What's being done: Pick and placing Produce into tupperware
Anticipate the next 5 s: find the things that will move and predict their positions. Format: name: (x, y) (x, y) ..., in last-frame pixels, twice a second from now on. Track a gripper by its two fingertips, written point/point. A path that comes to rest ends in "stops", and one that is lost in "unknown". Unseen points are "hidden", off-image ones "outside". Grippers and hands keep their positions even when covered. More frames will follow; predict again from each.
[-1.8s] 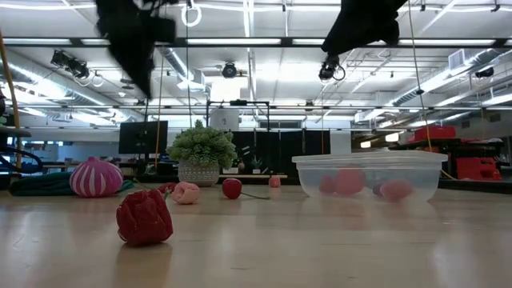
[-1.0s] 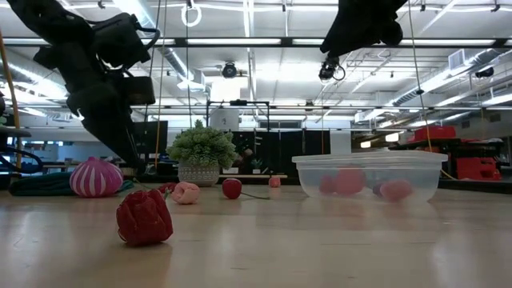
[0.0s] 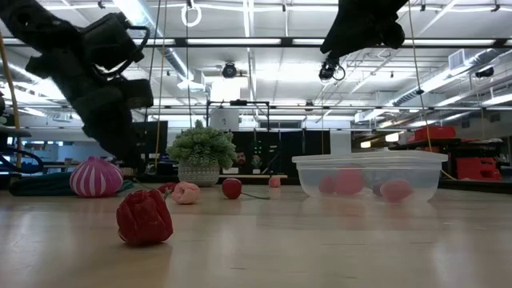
small dark red rosebud with stem: (160, 188) (160, 188) (160, 188) (161, 188) (188, 160) (244, 83) (322, 111) (364, 172) (358, 190) stops
robot's left gripper: (141, 170)/(140, 168) (133, 180)/(133, 179) (139, 186)/(139, 185) (146, 189)/(146, 189) (164, 174)/(164, 174) (235, 79)/(235, 79) (308, 120)/(308, 120) (342, 145)/(344, 144) (327, 126)/(328, 126) (259, 73)/(261, 73) (261, 89)/(265, 93)
robot's right gripper: (322, 52)/(329, 58) (322, 52)/(329, 58) (322, 52)/(329, 58) (322, 52)/(329, 58) (322, 52)/(329, 58) (322, 51)/(330, 57) (322, 56)/(330, 60) (325, 60)/(334, 64) (326, 62)/(334, 66) (337, 71)/(345, 75) (336, 71)/(344, 74)

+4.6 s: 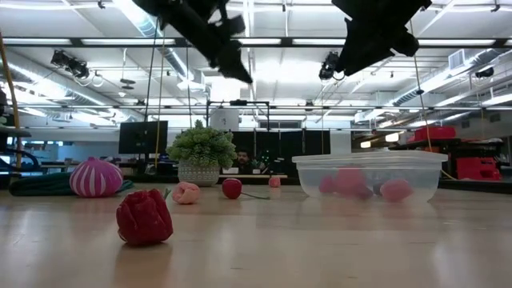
robot's left gripper: (251, 82)/(253, 82) (262, 90)/(266, 94) (266, 131)/(268, 131) (265, 159)/(267, 158) (271, 151)/(271, 150) (235, 17)/(234, 13) outside outside stops
robot's right gripper: (337, 71)/(345, 75) (336, 72)/(344, 75) (336, 74)/(344, 76) (336, 77)/(344, 78) (340, 84)/(347, 86) (313, 103)/(319, 105) (278, 109)/(284, 116) (261, 156)/(267, 158) (270, 176)/(276, 176) (270, 178)/(277, 179) (260, 165)/(268, 168)

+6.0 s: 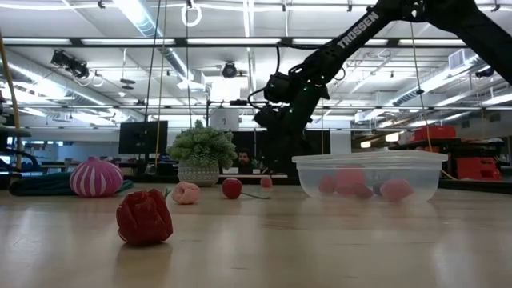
pink rosebud: (266, 182) (266, 182) (266, 182) (266, 182) (266, 182) (265, 182) (265, 182) (300, 147) (342, 132) (376, 145) (380, 162)
robot's right gripper: (264, 165)/(273, 170) (270, 161)/(274, 163) (277, 171)/(276, 170) (274, 187)/(272, 185) (270, 185)/(268, 183) (269, 185)/(264, 182) (269, 184)/(268, 183) (293, 153)/(293, 154) (337, 118)/(337, 120) (400, 152)/(400, 153) (381, 156)/(383, 157)

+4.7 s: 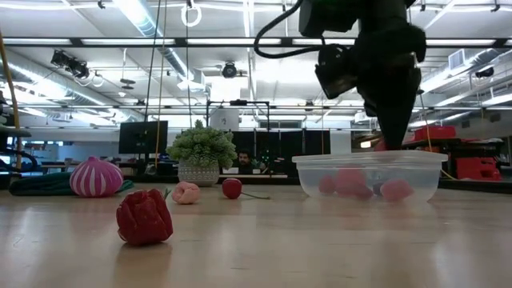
pink rosebud: (385, 150) (376, 170) (373, 178) (371, 184) stops
robot's left gripper: outside outside (181, 38)/(181, 36) (199, 112)/(198, 110) (205, 139)/(201, 135) (227, 171)/(226, 171) (228, 186)/(227, 188) (230, 184)/(231, 185) (236, 197)/(239, 200) (246, 190)/(248, 191) (265, 182)/(266, 185)
robot's right gripper: (394, 153)/(394, 155) (379, 156)/(382, 157) (333, 150)/(338, 149) (323, 74)/(329, 76) (322, 64)/(328, 66) stops

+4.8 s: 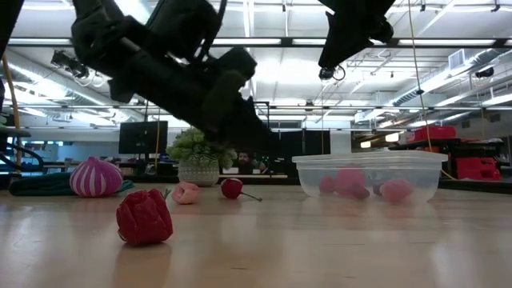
red rose with thin stem: (234, 190) (229, 190) (224, 190) (222, 190) (236, 174) (257, 147) (279, 119) (304, 130) (329, 141) (334, 166) (331, 186)
robot's left gripper: (283, 154)/(286, 154) (251, 193)/(251, 198) (239, 156)/(238, 158) (218, 173)/(217, 174) (223, 191)/(223, 196) (228, 188)/(229, 192) (286, 120)/(289, 119) (302, 97)/(307, 92) (342, 135)/(348, 134) (333, 156)/(341, 157) (322, 137)/(329, 137)

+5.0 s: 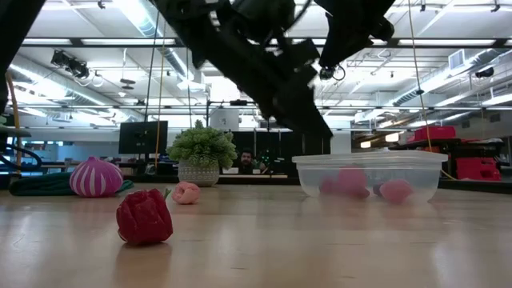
peach rose: (186, 193) (186, 193) (186, 193) (186, 193) (186, 193) (187, 193) (254, 152) (320, 123) (332, 136) (327, 157) (324, 176)
robot's left gripper: (322, 137)/(329, 137) (242, 132)/(241, 131) (175, 177)/(170, 183) (179, 174)/(169, 183) (196, 192)/(188, 204) (196, 197)/(190, 207) (249, 172)/(247, 176) (341, 94)/(345, 91) (335, 143)/(340, 144) (331, 146)/(338, 147) (256, 132)/(255, 132)
robot's right gripper: (321, 65)/(327, 66) (322, 66)/(328, 67) (322, 66)/(328, 67) (322, 66)/(328, 67) (322, 66)/(328, 67) (321, 66)/(328, 67) (321, 66)/(328, 67) (321, 66)/(328, 67) (322, 66)/(328, 67) (322, 66)/(328, 67) (333, 91)/(337, 95)

